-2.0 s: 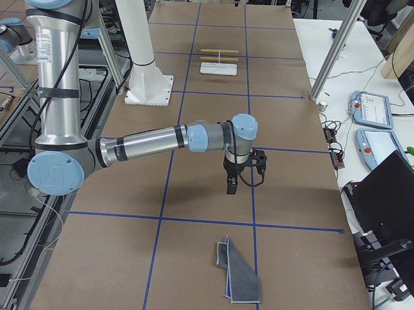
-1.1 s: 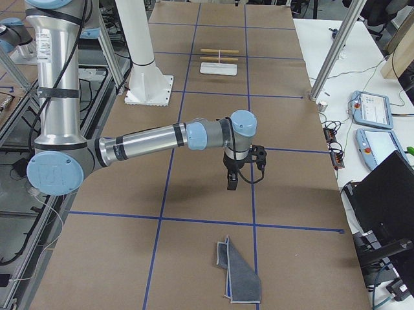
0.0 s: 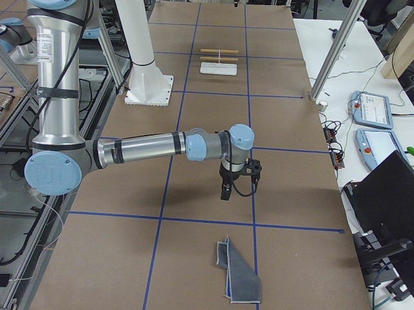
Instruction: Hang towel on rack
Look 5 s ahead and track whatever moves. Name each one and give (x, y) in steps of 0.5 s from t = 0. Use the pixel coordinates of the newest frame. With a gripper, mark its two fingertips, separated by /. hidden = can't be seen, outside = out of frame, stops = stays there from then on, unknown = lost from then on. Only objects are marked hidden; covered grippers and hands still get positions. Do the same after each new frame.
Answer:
grey towel: (240, 274) (240, 274) (240, 274) (240, 274) (240, 274) (240, 274) (243, 270) (248, 264) (256, 235) (267, 177) (277, 120)
robot's left gripper: (236, 3)/(235, 8) (236, 3)/(234, 8) (236, 3)/(234, 8) (236, 3)/(235, 8) (236, 3)/(235, 8) (236, 3)/(235, 8) (237, 3)/(235, 8) (237, 3)/(235, 7) (238, 2)/(237, 7) (245, 4)/(247, 6) (252, 12)/(258, 11)
robot's right gripper: (225, 180)/(223, 199) (226, 209)/(228, 230) (228, 227)/(229, 250) (232, 235)/(226, 257) (236, 241)/(229, 260) (236, 243)/(230, 260) (234, 245)/(228, 259) (232, 250)/(232, 251) (253, 217)/(253, 218) (274, 154)/(274, 155) (273, 100)/(273, 101)

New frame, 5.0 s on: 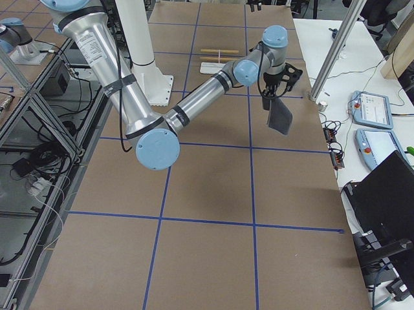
grey towel: (278, 115) (264, 88) (260, 76) (256, 67) (253, 58) (252, 57) (251, 55) (250, 54) (249, 54) (245, 57) (241, 63)
robot's left gripper: (252, 13)/(258, 12) (252, 23)/(261, 20) (249, 32)/(260, 24) (242, 39)/(254, 31) (235, 45)/(248, 36) (234, 46)/(248, 37) (234, 46)/(247, 37) (235, 45)/(246, 38) (241, 42)/(243, 41) stops
robot's right gripper: (272, 97)/(272, 98) (259, 69)/(258, 70) (251, 54)/(250, 55) (247, 46)/(247, 47) (247, 41)/(247, 42) (245, 39)/(245, 40) (245, 36)/(244, 37) (245, 36)/(244, 37) (244, 36)/(244, 37) (245, 36)/(243, 39) (244, 33)/(236, 49)

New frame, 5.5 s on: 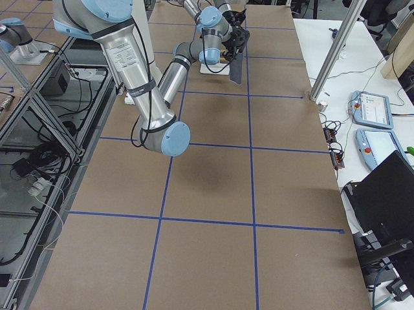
grey towel: (236, 68) hidden hidden hidden hidden (226, 46) (226, 51) (226, 56) stops
robot's left gripper: (237, 45)/(237, 44) (221, 52)/(222, 52) (218, 42)/(218, 42) (221, 39)/(221, 39) (227, 36)/(227, 36) (230, 37)/(230, 37) (230, 39)/(230, 38) (229, 39)/(231, 36) (232, 31)/(234, 30) (242, 15)/(241, 21) (242, 2)/(239, 10)
robot's right gripper: (243, 42)/(235, 58) (245, 55)/(237, 71) (249, 65)/(240, 82) (253, 77)/(245, 94) (253, 93)/(246, 110) (249, 108)/(243, 125) (249, 112)/(243, 129) (250, 112)/(244, 129) (252, 121)/(247, 138) (252, 143)/(251, 161) (244, 177)/(249, 197)

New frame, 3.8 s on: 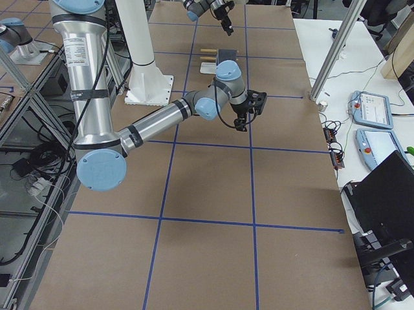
robot's left gripper: (229, 36)/(231, 33) (239, 23)/(238, 25) (244, 7)/(241, 14) (238, 0)/(235, 7) outside/(231, 6) outside/(229, 5) (230, 0)/(228, 6) stops
robot's right gripper: (251, 114)/(245, 131) (252, 133)/(249, 150) (249, 161)/(251, 180) (239, 189)/(245, 209) (235, 191)/(239, 213) (239, 183)/(241, 205) (243, 179)/(243, 201) (244, 174)/(245, 194) (239, 168)/(241, 187) (237, 164)/(239, 183) (229, 165)/(230, 184)

